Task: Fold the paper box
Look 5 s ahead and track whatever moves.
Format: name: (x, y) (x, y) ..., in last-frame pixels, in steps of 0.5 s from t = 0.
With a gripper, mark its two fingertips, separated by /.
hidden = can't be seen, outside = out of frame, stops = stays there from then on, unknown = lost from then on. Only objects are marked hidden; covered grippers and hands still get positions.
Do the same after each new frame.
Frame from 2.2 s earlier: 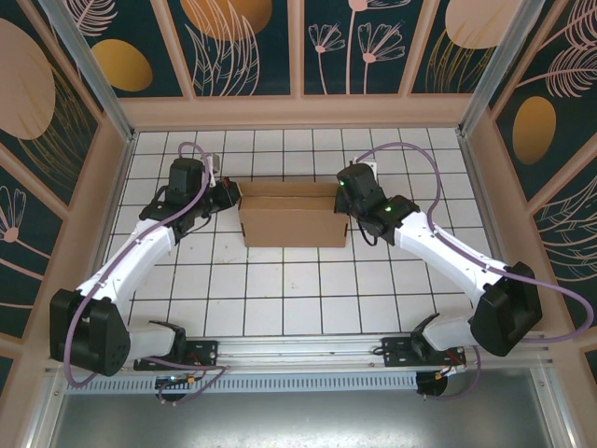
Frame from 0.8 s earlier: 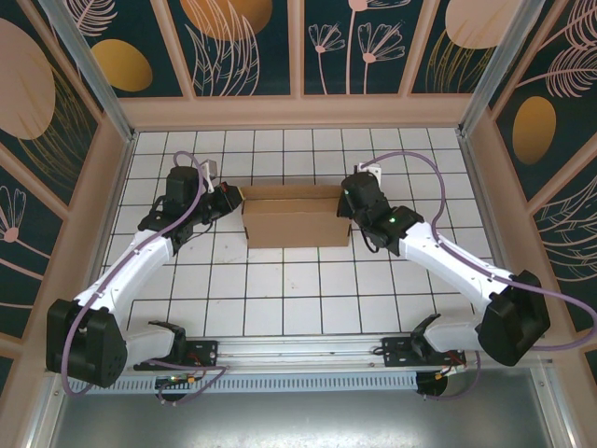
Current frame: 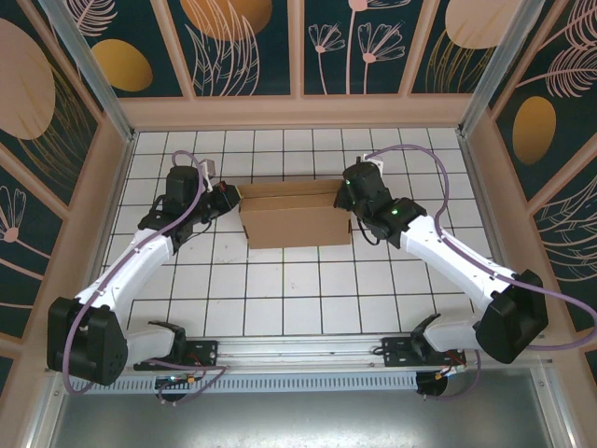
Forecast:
brown cardboard box: (295, 214) (298, 236) (297, 235) (294, 236) (291, 237) (291, 242) stops
robot's left gripper: (238, 193)/(238, 193) (241, 207)/(241, 207) (239, 209)/(239, 209) (235, 208)/(236, 207) (233, 217)/(233, 217) (232, 225)/(232, 225) (231, 227)/(231, 227) (237, 227)/(237, 227) (237, 227)/(237, 227) (237, 227)/(237, 227) (229, 234)/(244, 233)
robot's right gripper: (348, 188)/(348, 188) (352, 207)/(352, 207) (351, 205)/(351, 205) (351, 209)/(351, 209) (349, 220)/(350, 220) (349, 227)/(349, 227) (344, 232)/(352, 230) (336, 233)/(351, 224) (358, 193)/(371, 194) (343, 218)/(353, 221) (342, 218)/(351, 221)

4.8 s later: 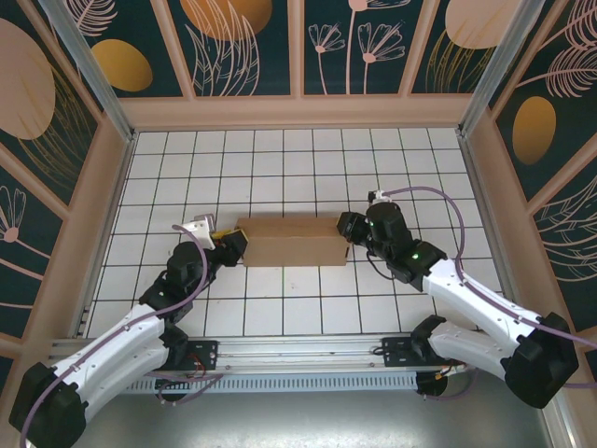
robot's left gripper: (231, 231)/(243, 230) (228, 232)/(237, 232) (228, 219)/(242, 217) (234, 226)/(237, 225) (234, 229)/(236, 228) (233, 229)/(236, 228) (234, 230)/(236, 229) (222, 232)/(236, 226) (223, 219)/(234, 216) (232, 232)/(237, 230) (233, 230)/(234, 229)
robot's right gripper: (342, 218)/(351, 221) (343, 218)/(353, 221) (344, 218)/(353, 221) (342, 219)/(350, 221) (341, 223)/(354, 226) (344, 219)/(361, 223) (345, 237)/(355, 239) (343, 238)/(350, 239) (344, 237)/(353, 238) (344, 237)/(352, 238) (345, 231)/(348, 232)

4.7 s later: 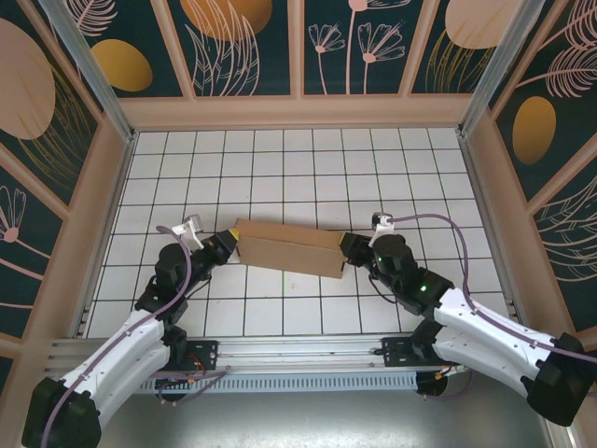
brown cardboard box: (290, 248) (291, 245) (292, 242) (291, 236) (293, 215) (299, 188) (299, 202) (303, 214) (303, 216) (301, 207) (299, 200)
robot's left gripper: (232, 232)/(235, 231) (233, 230)/(234, 229) (233, 230)/(234, 229) (233, 226)/(234, 225) (239, 205)/(240, 205) (247, 178)/(247, 178) (246, 203)/(248, 203) (245, 228)/(258, 226) (249, 221)/(265, 217) (250, 206)/(261, 202) (244, 199)/(268, 191)
robot's right gripper: (344, 237)/(350, 238) (344, 232)/(351, 234) (348, 231)/(360, 234) (341, 228)/(347, 229) (343, 201)/(349, 202) (349, 180)/(354, 180) (349, 204)/(353, 204) (347, 229)/(361, 229) (345, 220)/(358, 223) (341, 202)/(349, 205) (337, 199)/(357, 206)

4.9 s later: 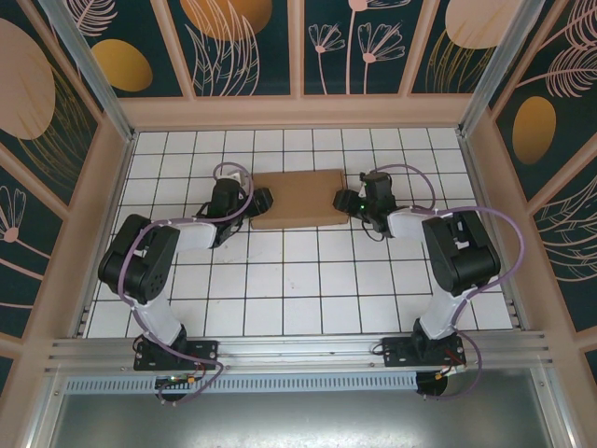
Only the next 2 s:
robot's left gripper: (248, 200)/(267, 194) (195, 177)/(226, 168) (156, 217)/(190, 210) (156, 203)/(190, 197) (158, 203)/(192, 198)
robot's right gripper: (338, 199)/(352, 204) (366, 166)/(397, 174) (414, 203)/(448, 212) (404, 206)/(435, 211) (402, 198)/(433, 202)

